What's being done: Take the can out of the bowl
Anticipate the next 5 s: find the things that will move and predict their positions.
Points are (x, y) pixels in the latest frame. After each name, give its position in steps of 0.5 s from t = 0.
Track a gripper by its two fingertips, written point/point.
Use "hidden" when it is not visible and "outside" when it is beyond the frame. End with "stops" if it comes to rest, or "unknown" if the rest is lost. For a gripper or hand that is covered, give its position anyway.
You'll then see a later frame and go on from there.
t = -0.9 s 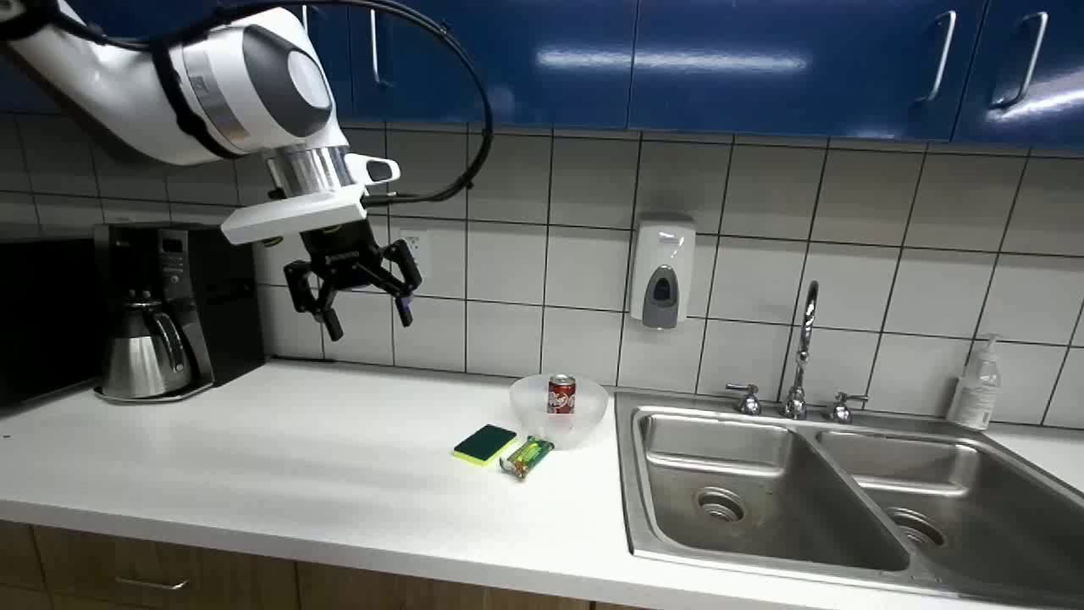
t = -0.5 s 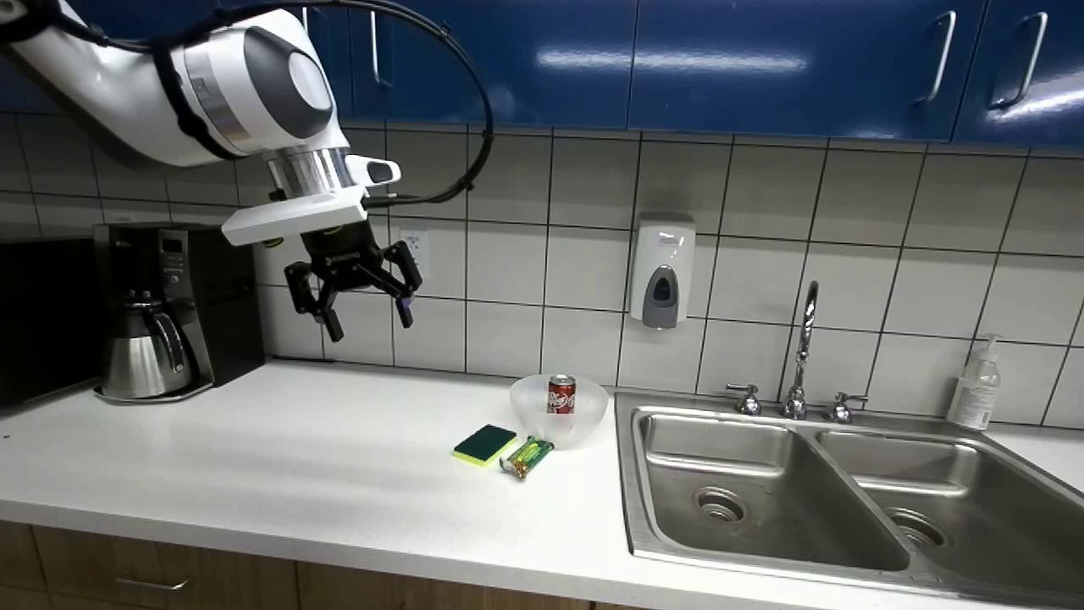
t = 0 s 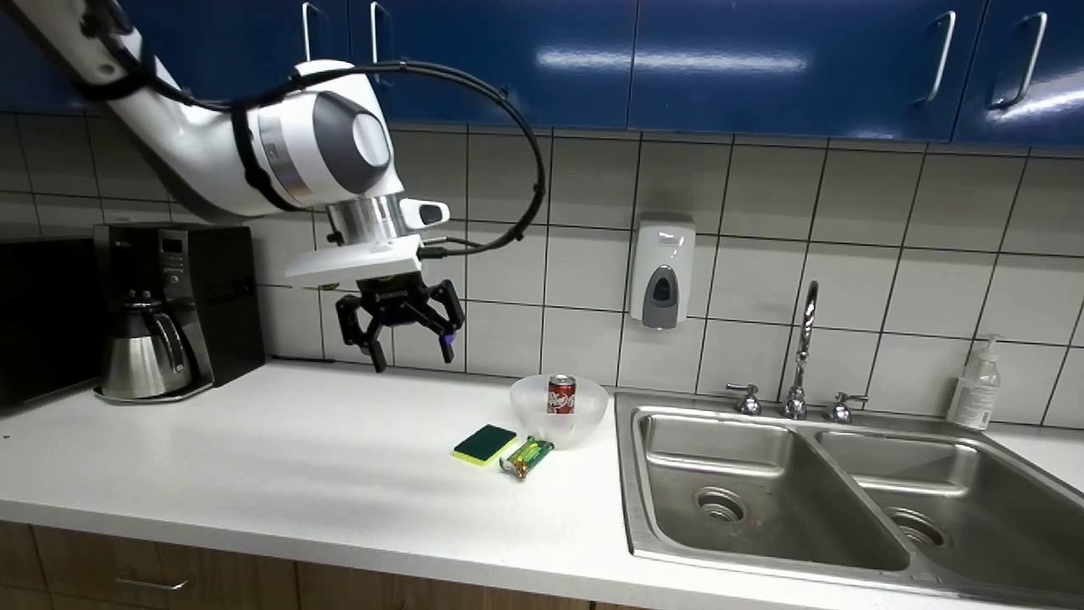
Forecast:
gripper: (447, 359)/(383, 369) (507, 398)/(449, 407) (550, 394)/(499, 401) (573, 391)/(527, 392) (579, 394)/(537, 391) (581, 400)/(542, 396) (582, 402)/(544, 398) (581, 402)/(545, 399) (580, 404)/(544, 401) (579, 404)/(552, 402) (578, 403)/(554, 401)

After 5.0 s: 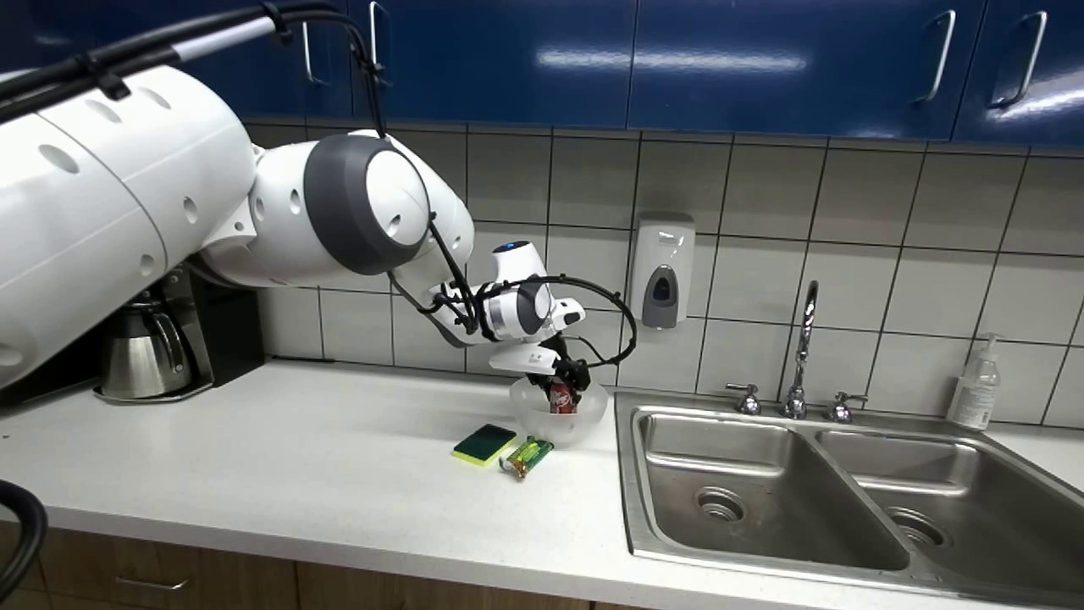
red soda can: (562, 400) (560, 378) (556, 359) (528, 365) (486, 386) (451, 414) (434, 450) (439, 460) (439, 473) stops
gripper: (578, 403)/(554, 401) (577, 378)/(552, 376) (573, 360)/(547, 359) (550, 358)/(522, 357) (512, 366)/(480, 367) (465, 417)/(429, 417) (455, 446)/(418, 448) (459, 455)/(422, 458) (457, 467)/(421, 469) (470, 452)/(418, 456) (475, 412)/(421, 418)

